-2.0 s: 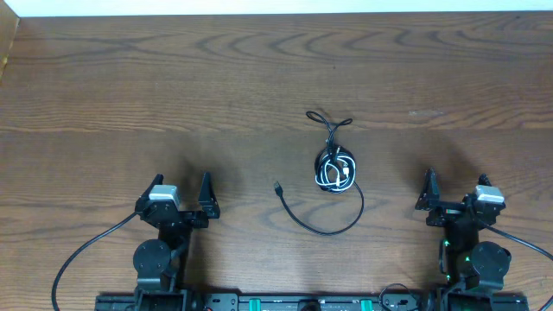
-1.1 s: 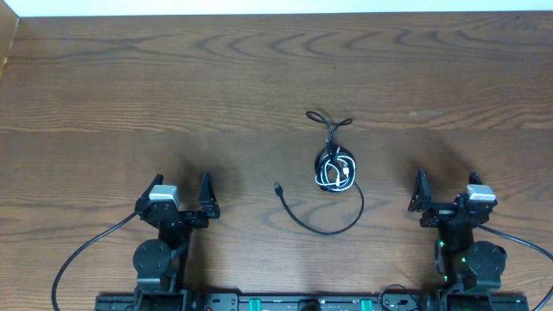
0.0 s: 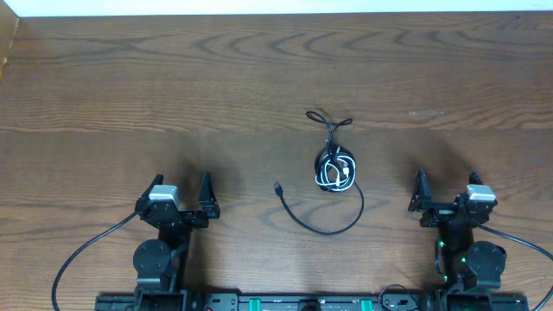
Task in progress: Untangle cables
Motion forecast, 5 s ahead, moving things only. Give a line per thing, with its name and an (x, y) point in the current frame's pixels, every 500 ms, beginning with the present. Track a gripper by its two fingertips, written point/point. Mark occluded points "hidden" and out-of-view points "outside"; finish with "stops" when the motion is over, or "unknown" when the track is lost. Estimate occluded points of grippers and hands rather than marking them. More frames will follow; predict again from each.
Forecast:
robot's left gripper: (164, 175)/(208, 174) (164, 175)/(208, 174) (164, 175)/(208, 174) (164, 175)/(208, 174) (164, 175)/(208, 174) (164, 176)/(208, 174) (169, 180)/(213, 181) (182, 178)/(223, 179) (178, 182)/(221, 182) (175, 182)/(218, 178) (201, 180)/(239, 176)

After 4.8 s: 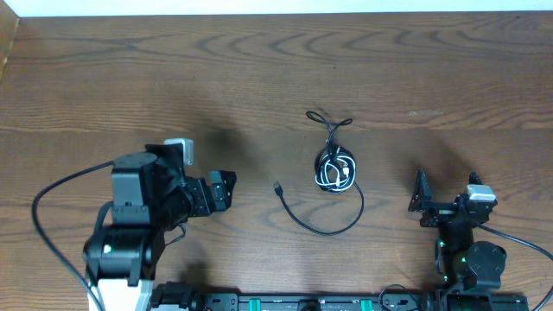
black cable: (328, 171) (328, 171) (328, 171) (328, 171) (328, 171) (335, 175) (334, 177) (332, 178) (311, 178) stops
white cable: (335, 172) (335, 172) (335, 172) (335, 172) (335, 172) (343, 179) (342, 182) (340, 183) (318, 184) stops
robot's left gripper: (195, 179)/(235, 176) (206, 185)/(241, 174) (214, 187)/(252, 176) (264, 174)/(303, 170) (300, 173)/(329, 173) (322, 179)/(333, 181) (327, 180)/(329, 180) (319, 182)/(321, 182) (298, 185)/(300, 185) (287, 187)/(307, 186) (297, 189)/(307, 187)

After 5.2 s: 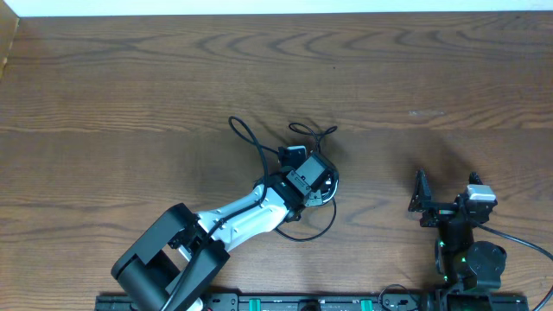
black cable: (312, 179) (312, 179) (318, 171) (317, 168) (309, 163) (297, 166) (284, 171) (283, 172) (282, 173) (279, 186) (281, 200)
white cable: (320, 184) (320, 184) (327, 174) (325, 171) (317, 166) (305, 166) (293, 167) (293, 168) (292, 169) (289, 180) (289, 192)
robot's left gripper: (302, 189)/(304, 188) (302, 189)/(304, 189) (307, 177)/(309, 176) (304, 174)/(306, 174) (295, 169)/(298, 168) (289, 172)/(291, 172) (278, 179)/(280, 177) (277, 181)/(279, 180) (276, 182)/(278, 180) (272, 193)/(274, 191) (273, 203)/(275, 202)

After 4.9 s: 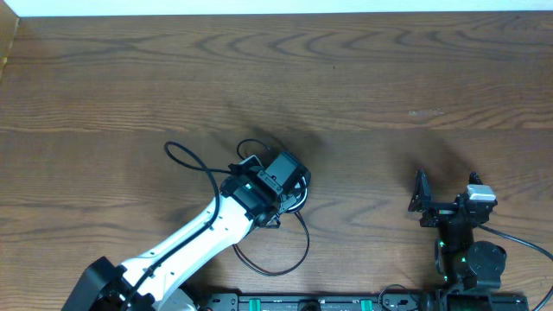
black cable: (281, 200) (281, 200) (281, 200) (281, 200) (282, 202) (298, 202) (323, 201) (326, 199) (324, 197) (336, 204) (345, 208)
white cable: (289, 192) (289, 192) (289, 192) (289, 192) (292, 195) (309, 199) (335, 202) (337, 200) (334, 197) (346, 205) (354, 213)
robot's left gripper: (273, 203)/(275, 201) (273, 203)/(275, 202) (273, 203)/(275, 202) (273, 203)/(275, 202) (272, 204)/(274, 203) (286, 217)/(288, 215) (320, 204)/(322, 204) (319, 205)/(321, 204) (313, 196)/(316, 197) (331, 204)/(333, 205) (345, 203)/(347, 204)
robot's right gripper: (421, 172)/(468, 174) (421, 172)/(468, 174) (421, 172)/(468, 174) (421, 172)/(468, 174) (421, 172)/(468, 174) (421, 172)/(468, 174) (382, 192)/(404, 181) (369, 202)/(382, 199) (358, 207)/(365, 216) (350, 207)/(355, 213) (357, 208)/(357, 209)

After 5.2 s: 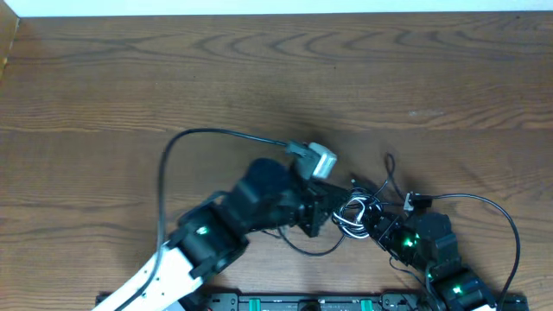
black cable: (347, 209) (344, 198) (340, 195) (334, 204) (329, 211) (323, 209) (329, 211) (339, 213) (349, 215) (361, 218) (361, 218)
white cable: (356, 214) (350, 206) (345, 204) (345, 210) (343, 215) (336, 217) (343, 217) (354, 217) (364, 217) (366, 225) (366, 225)
robot's left gripper: (349, 195)/(350, 196) (328, 185)/(332, 186) (332, 195)/(336, 195) (330, 202)/(351, 209) (313, 179)/(315, 179) (284, 159)/(296, 158) (303, 182)/(318, 187) (291, 183)/(306, 188) (274, 182)/(291, 183) stops
robot's right gripper: (362, 214)/(362, 215) (363, 195)/(363, 195) (346, 203)/(346, 203) (341, 208)/(341, 208) (338, 214)/(338, 214) (336, 217)/(336, 217) (335, 216)/(335, 216) (348, 195)/(354, 202) (367, 199)/(390, 221) (384, 213)/(413, 244) (379, 227)/(399, 244)

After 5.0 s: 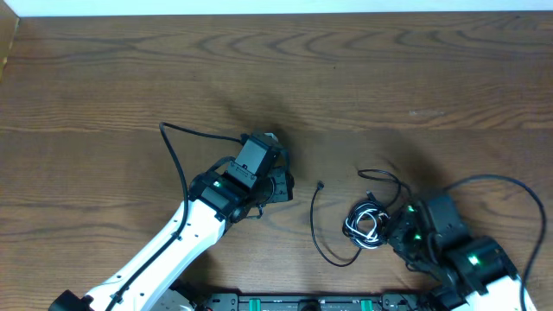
black cable: (361, 218) (355, 212) (340, 192) (332, 175) stops
white cable: (366, 225) (359, 220) (343, 201) (335, 187) stops
robot's left gripper: (272, 184)/(292, 182) (272, 184)/(292, 182) (272, 184)/(292, 182) (273, 187)/(293, 185) (292, 185)/(311, 178) (301, 203)/(317, 190) (308, 204)/(320, 188) (317, 213)/(328, 196) (324, 203)/(326, 200) stops
robot's right gripper: (379, 227)/(399, 244) (369, 232)/(387, 245) (348, 192)/(350, 193) (346, 188)/(374, 205) (375, 194)/(406, 218) (384, 210)/(419, 237) (384, 213)/(419, 240) (384, 214)/(419, 240) (385, 215)/(420, 242) (372, 225)/(402, 251) (357, 214)/(375, 235)

